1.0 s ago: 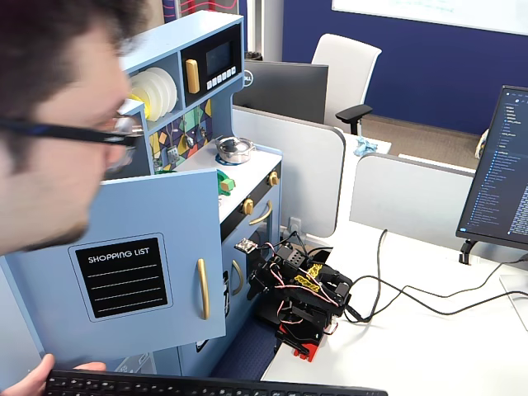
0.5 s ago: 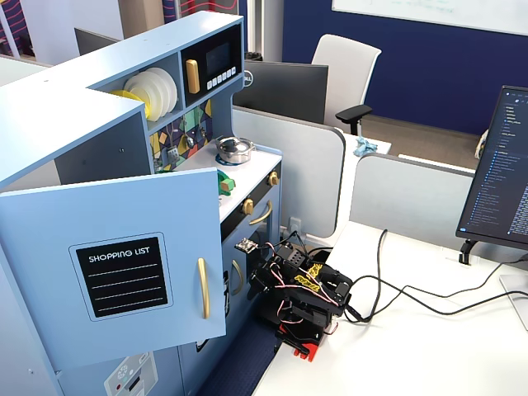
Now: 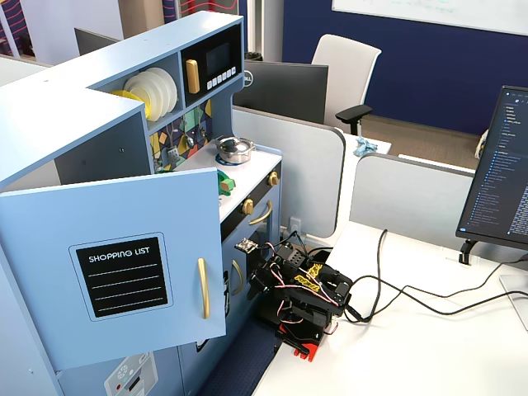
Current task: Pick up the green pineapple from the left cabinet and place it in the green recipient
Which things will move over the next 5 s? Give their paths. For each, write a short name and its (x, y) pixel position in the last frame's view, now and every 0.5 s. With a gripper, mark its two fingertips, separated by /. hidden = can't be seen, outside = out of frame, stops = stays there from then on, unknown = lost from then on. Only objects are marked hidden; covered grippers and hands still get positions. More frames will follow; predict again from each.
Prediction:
green toy pineapple: hidden hidden hidden hidden hidden hidden hidden hidden hidden (210, 181) (185, 169)
black robot gripper: (248, 297)/(250, 299) (232, 294)/(238, 304) (190, 267)/(195, 285) (168, 255)/(172, 279) (153, 255)/(156, 279) (142, 259)/(145, 280) (136, 262)/(138, 276) (151, 251)/(152, 264) (192, 222)/(191, 236) (213, 178)/(209, 193) (189, 166)/(183, 180)

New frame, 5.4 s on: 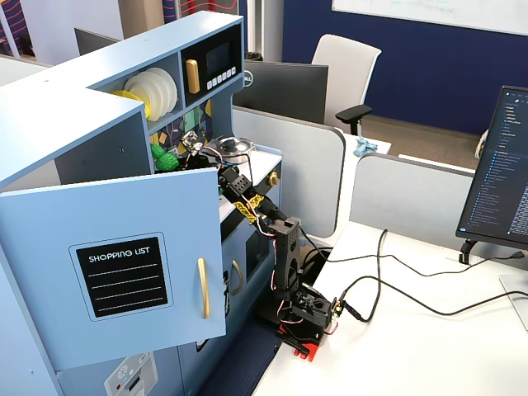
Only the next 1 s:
black robot gripper: (170, 157)/(162, 169) (194, 182)/(189, 196) (218, 208)/(216, 222)

